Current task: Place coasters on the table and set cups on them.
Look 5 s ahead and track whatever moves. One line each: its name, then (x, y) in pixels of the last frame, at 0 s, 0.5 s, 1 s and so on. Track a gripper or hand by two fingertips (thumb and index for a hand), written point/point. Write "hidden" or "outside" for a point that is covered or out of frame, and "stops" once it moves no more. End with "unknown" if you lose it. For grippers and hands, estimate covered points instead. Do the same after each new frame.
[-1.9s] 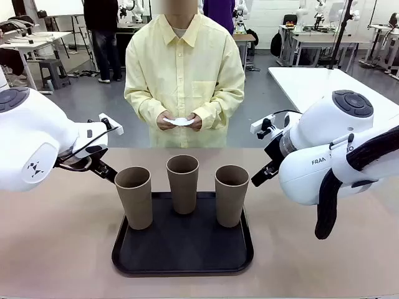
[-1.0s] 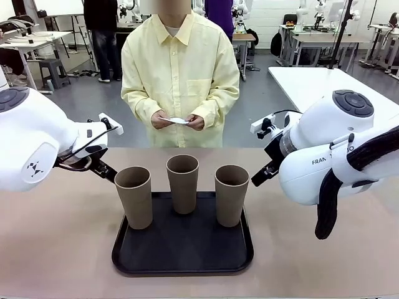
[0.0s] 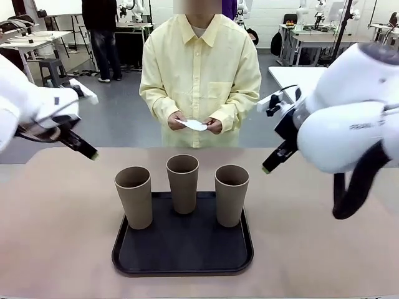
white paper coaster: (196, 126) (190, 124) (185, 123) (184, 124) (184, 124) (185, 123) (209, 131) (248, 147) (286, 162) (296, 170) (298, 175)
white paper coaster: (188, 123) (181, 123) (176, 123) (175, 123) (175, 123) stops
white paper coaster: (188, 123) (181, 123) (176, 123) (175, 123) (175, 123) stops
hand on the left: (186, 121)/(186, 126) (179, 120)/(181, 125) (173, 120)/(177, 125) (171, 121)/(175, 126) (172, 121)/(176, 126) (173, 120)/(179, 125) stops
hand on the right: (204, 123)/(206, 128) (197, 121)/(197, 127) (192, 121)/(192, 126) (192, 122)/(191, 127) (192, 122)/(191, 127) (193, 121)/(191, 125) (215, 128)/(215, 131) (251, 142)/(254, 142) (286, 155)/(293, 153) (254, 143)/(258, 145) (206, 124)/(205, 133)
robot's left gripper: (95, 157)/(73, 142) (58, 175)/(39, 158) (56, 175)/(37, 160) (34, 137)/(34, 149) (12, 152)/(12, 173) outside stops
robot's right gripper: (287, 154)/(266, 170) (330, 176)/(306, 196) (332, 177)/(307, 194) (362, 166)/(352, 153) (394, 193)/(398, 173) outside outside stops

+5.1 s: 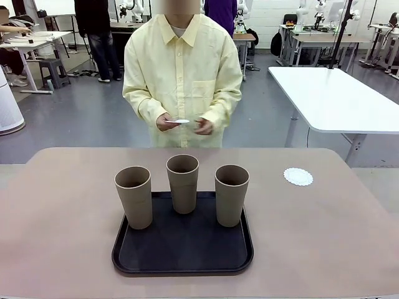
white paper coaster: (178, 121) (169, 122) (168, 124) (174, 124) (180, 123) stops
white paper coaster: (178, 121) (169, 122) (168, 124) (174, 124) (180, 123) stops
hand on the left: (173, 120)/(180, 124) (165, 120)/(170, 125) (165, 121)/(168, 126) (171, 121)/(174, 126) (177, 121)/(180, 126) stops
hand on the right: (196, 120)/(194, 131) (171, 120)/(169, 126) (170, 121)/(168, 127) (177, 121)/(175, 127) (185, 121)/(181, 127) stops
robot's right gripper: outside outside (370, 155)/(364, 160) (317, 156)/(316, 172) (295, 163)/(296, 183) (298, 161)/(298, 180) (276, 143)/(280, 167) (262, 171)/(267, 192) (261, 174)/(264, 193) (259, 174)/(263, 194) (254, 171)/(258, 192)

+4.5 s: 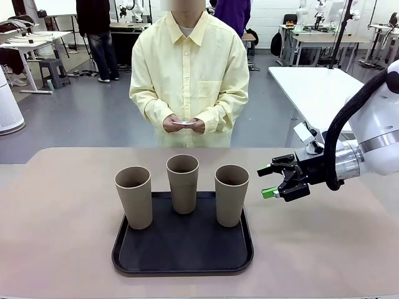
tall brown cup: (231, 195) (231, 195) (231, 195) (231, 195) (231, 195) (232, 194) (233, 193) (234, 192) (248, 171) (257, 153) (265, 153)
robot's right gripper: (259, 174)/(263, 194) (254, 171)/(258, 192) (247, 180)/(249, 201) (242, 187)/(246, 209) (234, 191)/(238, 212) (227, 194)/(231, 215) (222, 206)/(222, 207) (223, 203)/(225, 209) (240, 172)/(247, 191) (247, 160)/(254, 177) (247, 161)/(254, 178)

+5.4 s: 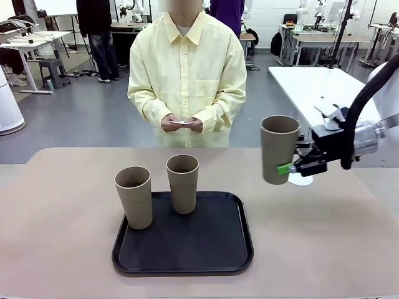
tall brown cup: (279, 149) (297, 143) (315, 136) (325, 133) (320, 132) (313, 137) (310, 143) (308, 148) (307, 153) stops
robot's right gripper: (264, 156)/(272, 172) (306, 141)/(315, 152) (312, 138)/(322, 149) (312, 138)/(322, 149) (309, 137)/(317, 147) (302, 140)/(308, 150) (301, 150)/(307, 160) (299, 153)/(306, 163) (298, 156)/(305, 166) stops

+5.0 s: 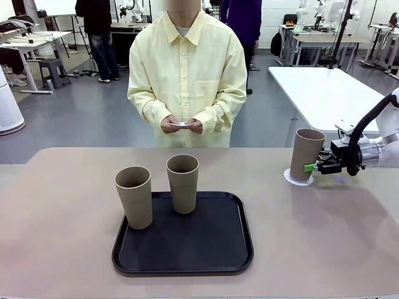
robot's right gripper: (297, 158)/(305, 168) (297, 160)/(304, 169) (298, 159)/(307, 171) (298, 161)/(307, 172) (301, 161)/(310, 173) (307, 163)/(316, 175) (321, 160)/(327, 171) (354, 147)/(353, 157) (360, 146)/(352, 151) (359, 150)/(345, 156) (363, 157)/(347, 163)

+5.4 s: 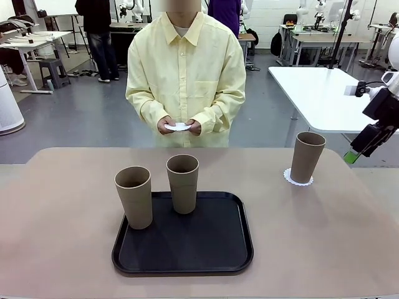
white paper coaster: (177, 127) (177, 127) (178, 126) (178, 126) (178, 126) (178, 126) (178, 127) (179, 128) (147, 143) (106, 163) (74, 179)
white paper coaster: (179, 127) (179, 127) (179, 126) (179, 126) (179, 126) (179, 126) (180, 127) (182, 128) (182, 124) (182, 120) (183, 116)
hand on the left: (175, 125)/(176, 130) (175, 124)/(177, 129) (175, 124)/(177, 129) (175, 124)/(177, 129) (175, 124)/(177, 129) (175, 123)/(177, 128) (173, 124)/(174, 129) (171, 125)/(171, 129) (140, 139)/(138, 142) (103, 157)/(97, 158) (73, 171)/(64, 171)
hand on the right: (186, 124)/(185, 130) (186, 124)/(184, 130) (186, 123)/(183, 130) (186, 123)/(183, 129) (186, 123)/(183, 129) (186, 123)/(183, 128) (189, 123)/(185, 129) (192, 124)/(187, 131) (192, 122)/(187, 128) (192, 119)/(185, 123) (191, 116)/(185, 120)
robot's right gripper: (364, 155)/(348, 161) (363, 155)/(348, 161) (362, 160)/(348, 161) (384, 158)/(386, 135) outside outside outside stops

